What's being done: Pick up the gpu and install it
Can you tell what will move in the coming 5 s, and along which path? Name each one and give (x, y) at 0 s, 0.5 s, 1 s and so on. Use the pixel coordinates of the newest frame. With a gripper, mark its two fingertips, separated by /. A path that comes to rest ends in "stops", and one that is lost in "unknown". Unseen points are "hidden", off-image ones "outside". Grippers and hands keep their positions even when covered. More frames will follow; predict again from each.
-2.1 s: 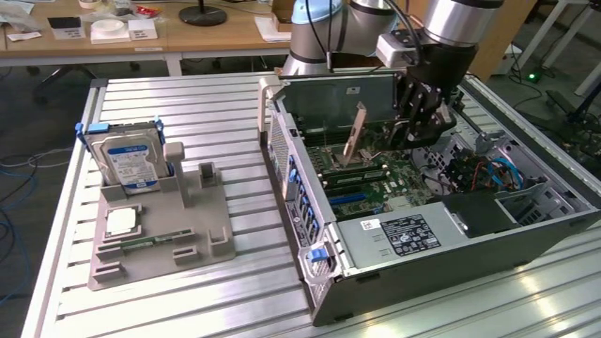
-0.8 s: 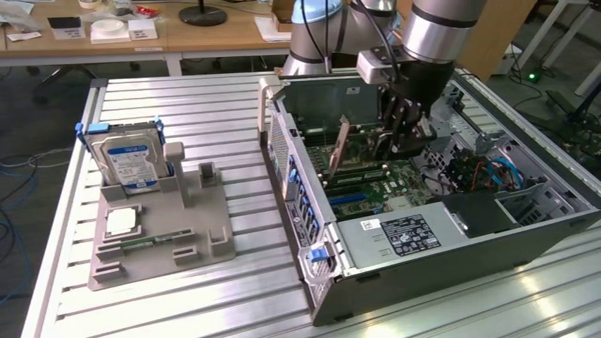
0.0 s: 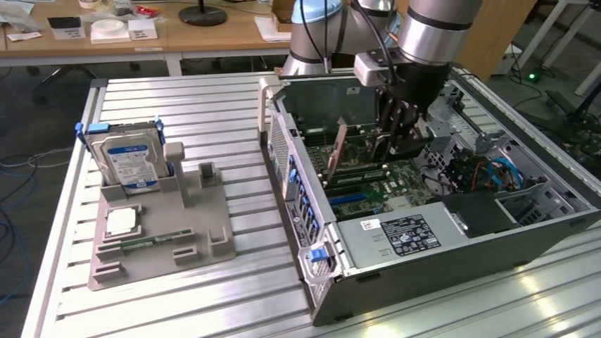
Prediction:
graphics card with metal bracket: (362, 154) (360, 157) (358, 160) (356, 163) (354, 166) (354, 167) (353, 168) (353, 169) (352, 171) stops
gripper: (381, 154)/(386, 161) (377, 156)/(382, 164) (374, 160)/(379, 168) (369, 164)/(373, 172) (367, 168)/(371, 175) (366, 170)/(370, 178) (366, 171)/(370, 178) (365, 171)/(369, 179) (363, 172)/(367, 179) (362, 173)/(366, 181) (360, 176)/(364, 184)

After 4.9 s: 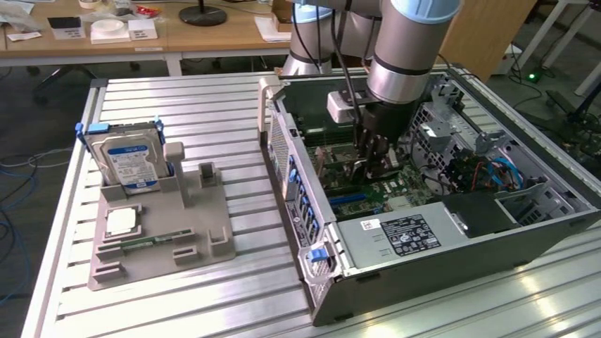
gripper: (360, 176)/(364, 184) (359, 177)/(362, 185) (357, 179)/(361, 187) (354, 180)/(358, 188) stops

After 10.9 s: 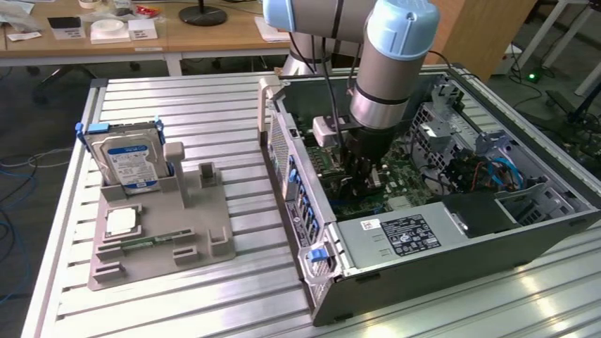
gripper: (347, 191)/(350, 199) (347, 191)/(350, 199) (347, 191)/(350, 199) (346, 191)/(350, 199) (346, 193)/(349, 201) (345, 194)/(349, 202) (345, 194)/(349, 202) (345, 192)/(350, 203) (347, 188)/(352, 199) (350, 183)/(355, 194) (352, 177)/(358, 187)

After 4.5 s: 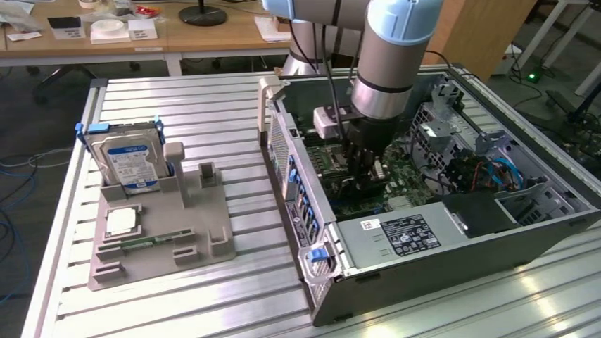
gripper: (350, 183)/(355, 194) (352, 177)/(358, 187) (355, 171)/(361, 181) (356, 171)/(360, 180) (357, 174)/(359, 177) (358, 175)/(358, 176) (358, 175)/(358, 176) (358, 175)/(358, 176) (356, 176)/(356, 176) (351, 177)/(351, 177) (348, 178)/(348, 178)

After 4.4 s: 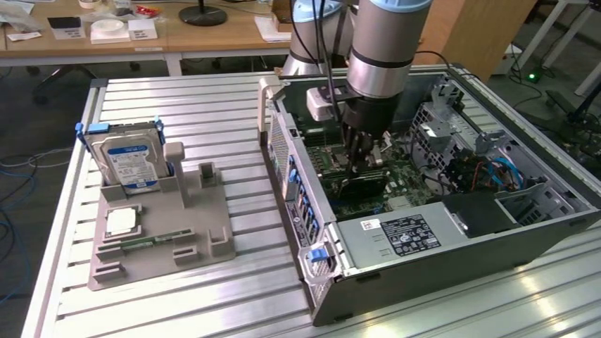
gripper: (351, 177)/(351, 177) (349, 178)/(349, 178) (344, 178)/(344, 179) (344, 178)/(344, 179) (344, 178)/(344, 179) (344, 178)/(344, 179) (342, 179)/(342, 179) (340, 178)/(340, 179) (338, 179)/(338, 179) (332, 179)/(332, 180) (330, 181)/(330, 181)

